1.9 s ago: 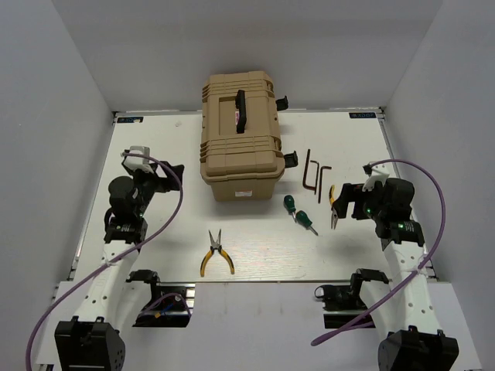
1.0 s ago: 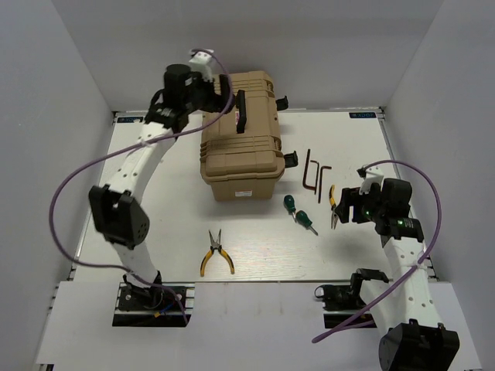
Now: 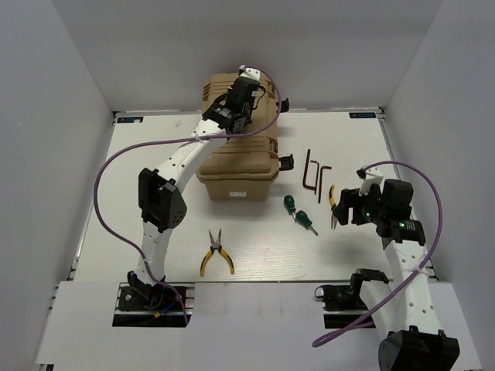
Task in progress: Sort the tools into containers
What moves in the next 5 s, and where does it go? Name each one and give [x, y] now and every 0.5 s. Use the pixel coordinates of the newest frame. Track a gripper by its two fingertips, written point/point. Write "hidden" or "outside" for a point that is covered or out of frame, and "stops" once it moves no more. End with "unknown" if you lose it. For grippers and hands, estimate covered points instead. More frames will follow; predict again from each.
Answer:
tan toolbox with hinged lid: [240, 137] [240, 137] [240, 137] [239, 135] [238, 130] [231, 133] [225, 135] stops
robot's left gripper: [236, 111]/[243, 113] [238, 111]/[244, 112] [239, 111]/[246, 112] [239, 111]/[246, 112] [219, 100]/[226, 100] [182, 101]/[189, 99] [145, 115]/[166, 109] [111, 103]/[135, 90] [105, 109]/[131, 96] [164, 97]/[167, 99] [211, 101]/[216, 106]
robot's right gripper: [334, 211]/[353, 207] [311, 186]/[321, 185] [287, 163]/[295, 164] [282, 163]/[285, 164] [283, 162]/[287, 163] [284, 162]/[287, 162] [285, 161]/[288, 162] [285, 161]/[288, 162] [292, 165]/[304, 165] [331, 172]/[336, 171] [327, 178]/[335, 177]

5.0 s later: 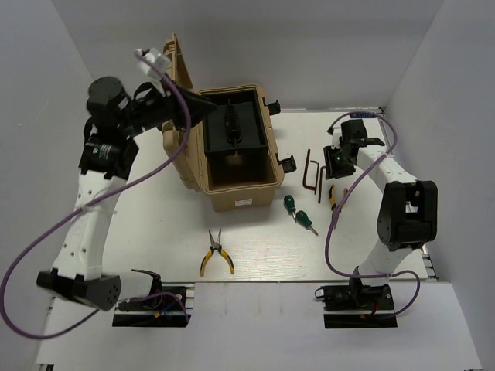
medium brown hex key: [323, 182] [323, 182] [323, 182] [322, 182] [323, 181] [330, 175] [318, 143] [282, 115] [255, 109] [250, 126] [250, 128]
robot's left gripper: [211, 100]/[216, 106] [235, 94]/[249, 105] [275, 138]/[286, 154] [287, 187]/[299, 205] [270, 203]/[285, 218] [270, 206]/[285, 221] [280, 199]/[294, 215] [267, 153]/[288, 169] [262, 154]/[284, 168] [260, 161]/[288, 177] [303, 147]/[303, 147]
robot's right gripper: [327, 178]/[335, 177] [324, 174]/[333, 174] [319, 174]/[328, 174] [320, 175]/[327, 176] [322, 176]/[324, 176] [330, 178]/[330, 178] [319, 114]/[319, 114] [272, 93]/[272, 93] [251, 98]/[251, 98] [242, 108]/[248, 108] [307, 84]/[307, 84]

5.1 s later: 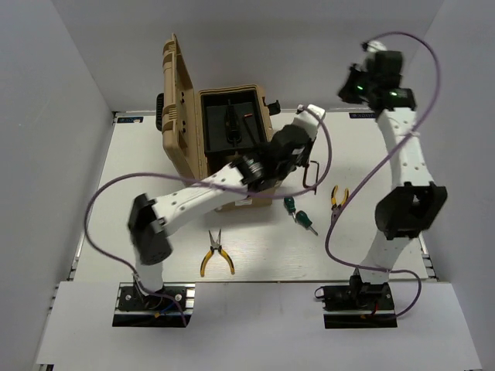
robot's left gripper: [304, 142]/[309, 144] [304, 150]/[318, 157] [313, 155]/[324, 161] [310, 168]/[321, 174] [303, 171]/[314, 177] [297, 177]/[308, 183] [296, 180]/[304, 184] [292, 189]/[294, 191] [304, 187]/[306, 188] [303, 182]/[304, 183] [314, 166]/[315, 167]
robot's right gripper: [339, 94]/[339, 94] [343, 186]/[349, 187] [344, 186]/[349, 188] [344, 187]/[350, 189] [345, 186]/[350, 188] [345, 185]/[351, 188] stops

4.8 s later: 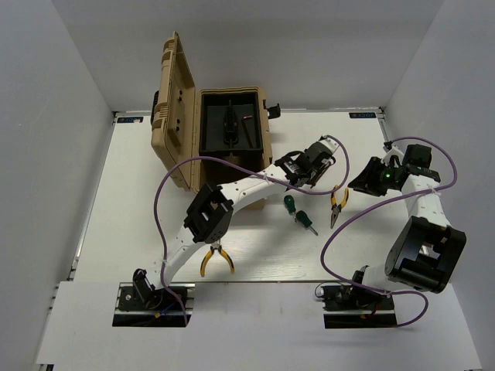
robot's left gripper: [309, 173]/[311, 174] [318, 157]/[318, 157] [311, 161]/[322, 169] [301, 166]/[309, 173] [304, 175]/[312, 183] [304, 172]/[312, 180] [301, 169]/[309, 177] [305, 174]/[312, 183] [309, 179]/[314, 185] [307, 183]/[310, 188] [309, 186]/[310, 187]

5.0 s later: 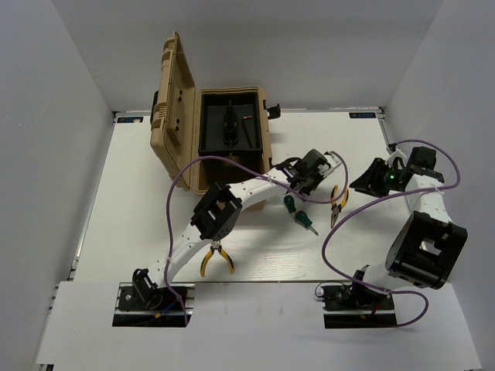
large brown hex key: [313, 181] [309, 169] hidden hidden hidden hidden [243, 126] stops
small brown hex key: hidden [323, 173] [323, 173] [323, 173] [323, 173] [323, 173] [323, 173] [322, 173] [329, 171] [304, 99] [251, 104]
robot's left gripper: [309, 186]/[310, 187] [314, 171]/[315, 172] [308, 133]/[310, 134] [227, 103]/[229, 104] [239, 111]/[241, 111] [233, 110]/[250, 114] [222, 129]/[245, 137] [219, 162]/[242, 174] [212, 170]/[236, 183] [213, 181]/[235, 195] [220, 178]/[241, 194]
robot's right gripper: [351, 185]/[355, 188] [350, 184]/[356, 189] [350, 185]/[356, 189] [350, 186]/[354, 189] [338, 192]/[343, 195] [330, 181]/[337, 183] [319, 177]/[326, 179] [323, 179]/[325, 180] [329, 179]/[329, 179] [311, 102]/[311, 102] [247, 110]/[247, 110]

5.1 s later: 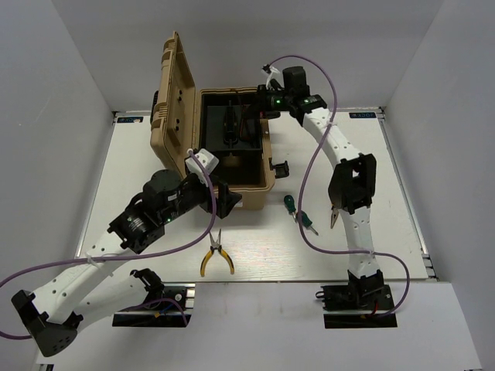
small brown hex key: [241, 108] [239, 122] [239, 128] stops
robot's left gripper: [220, 179]/[241, 195] [245, 186]/[257, 197] [290, 218]/[297, 225] [285, 215]/[304, 226] [287, 205]/[305, 210] [282, 203]/[300, 205] [281, 203]/[296, 204] [290, 206]/[300, 208] [316, 175]/[327, 179] [245, 112]/[256, 113] [210, 115]/[220, 115]
robot's right gripper: [243, 115]/[243, 115] [247, 122]/[254, 120] [331, 138]/[332, 138] [340, 206]/[345, 205] [337, 213]/[341, 213] [336, 210]/[340, 211] [336, 209]/[340, 210] [334, 212]/[343, 212] [362, 211]/[362, 211] [327, 215]/[334, 211] [311, 216]/[324, 205]

